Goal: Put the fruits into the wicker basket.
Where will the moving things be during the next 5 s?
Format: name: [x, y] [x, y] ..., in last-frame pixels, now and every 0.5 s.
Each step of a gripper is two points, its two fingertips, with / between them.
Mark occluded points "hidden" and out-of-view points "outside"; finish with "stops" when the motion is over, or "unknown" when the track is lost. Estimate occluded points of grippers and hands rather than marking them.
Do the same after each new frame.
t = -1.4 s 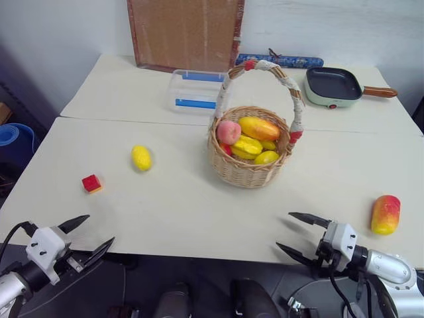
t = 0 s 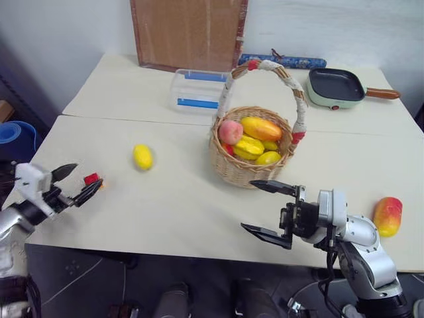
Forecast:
red and yellow toy block: [93, 182] [88, 188] [38, 181] [27, 187] [30, 187] [34, 184] [35, 183] [36, 183] [36, 182] [40, 180] [40, 183]
yellow lemon: [142, 157] [139, 159] [143, 158] [141, 159] [142, 158] [144, 157] [185, 145] [227, 134] [249, 155] [251, 164] [248, 164]
left gripper: [78, 164]/[103, 179] [89, 178]/[104, 186] [39, 174]/[52, 174] [17, 182]/[34, 179] [39, 211]/[73, 224] [127, 140]/[135, 141] [176, 131]/[185, 141] [224, 123]/[235, 142] [237, 108]/[248, 137] [191, 166]/[197, 195] [195, 183]/[195, 217]
right gripper: [249, 182]/[240, 224] [251, 181]/[242, 221] [253, 177]/[243, 216] [252, 174]/[240, 211] [260, 173]/[247, 210] [267, 174]/[250, 210] [282, 175]/[261, 208] [297, 175]/[271, 205] [324, 184]/[291, 209] outside [409, 196]/[423, 218]

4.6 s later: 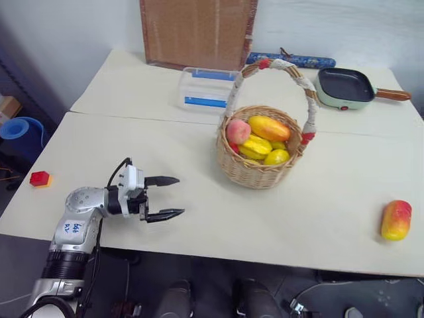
red and yellow toy block: [40, 180] [40, 184] [40, 182] [37, 182] [37, 181] [36, 183] [34, 184] [29, 187] [37, 182] [33, 185] [37, 183]
red and yellow mango: [396, 220] [396, 217] [358, 197] [308, 170] [254, 134] [254, 141] [254, 148] [253, 150] [269, 155] [355, 148] [367, 148]
wicker basket: [262, 137] [258, 136] [260, 135] [259, 134] [260, 134] [258, 134] [255, 133] [254, 133] [275, 140] [361, 140] [374, 144]
left gripper: [180, 181]/[185, 210] [198, 184]/[198, 219] [201, 180]/[202, 215] [196, 176]/[200, 209] [187, 174]/[195, 205] [182, 163]/[191, 193] [177, 152]/[188, 182] [182, 150]/[191, 182] [185, 154]/[195, 185] [201, 149]/[206, 180] [195, 153]/[201, 184]
right gripper: outside [409, 196]/[423, 218] [362, 170]/[361, 182] [310, 148]/[300, 162] [255, 114]/[236, 134] [289, 121]/[269, 144] [323, 127]/[303, 154] [286, 112]/[272, 135] [296, 130]/[292, 134] [391, 125]/[388, 129] [404, 142]/[384, 150]

